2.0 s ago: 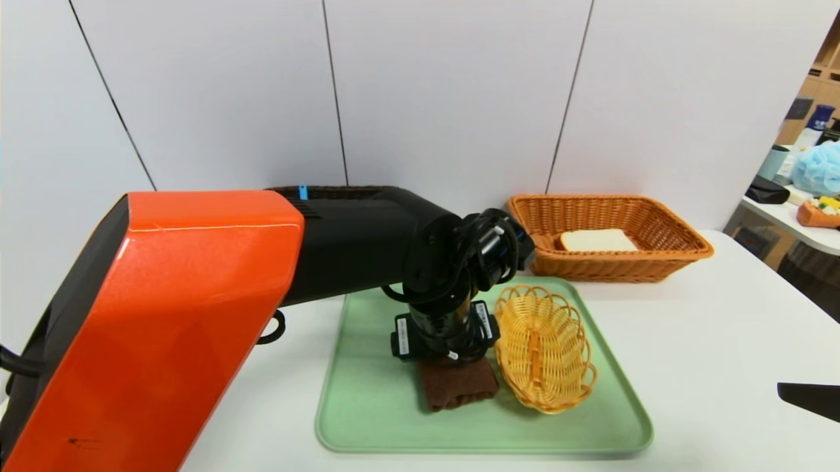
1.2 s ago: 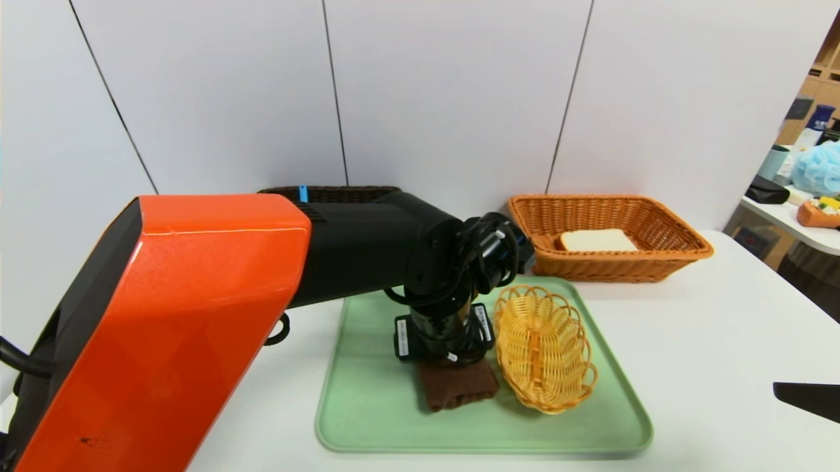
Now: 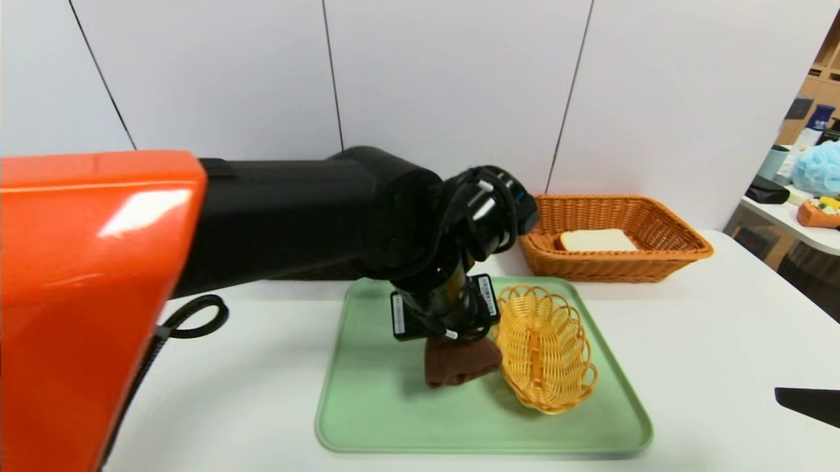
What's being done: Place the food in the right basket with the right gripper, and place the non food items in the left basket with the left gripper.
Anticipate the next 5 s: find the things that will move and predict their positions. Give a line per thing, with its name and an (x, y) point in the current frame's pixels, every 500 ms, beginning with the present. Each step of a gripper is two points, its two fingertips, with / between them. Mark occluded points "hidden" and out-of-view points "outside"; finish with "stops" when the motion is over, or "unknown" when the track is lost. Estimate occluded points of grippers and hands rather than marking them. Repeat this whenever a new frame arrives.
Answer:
brown folded cloth: (459, 351) (381, 239) (325, 159) (333, 185) (341, 215) (341, 224) stops
robot's left gripper: (442, 322)/(463, 318) (368, 196)/(388, 189) (312, 145)/(329, 142) (328, 183)/(343, 181) (337, 210)/(351, 207) (330, 219)/(355, 215) (323, 220)/(364, 214) (318, 217)/(365, 209) (299, 206)/(352, 200) (278, 177)/(335, 184) (269, 164)/(329, 179)
robot's right gripper: (785, 383)/outside (788, 403)/outside (793, 405)/outside (795, 406)/outside (792, 407)/outside (789, 407)/outside (792, 408)/outside stops

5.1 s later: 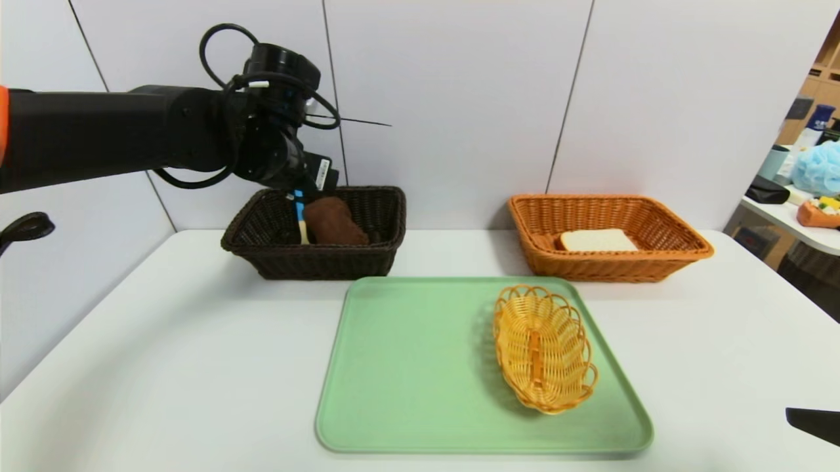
robot's left gripper: (267, 167)/(327, 181) (231, 186)/(302, 205) (114, 227)/(209, 246) outside/(82, 280) outside/(6, 333) outside outside outside outside outside outside
robot's right gripper: (796, 403)/outside (808, 365)/outside (781, 324)/outside (776, 288)/outside (835, 317)/outside outside outside outside outside outside outside

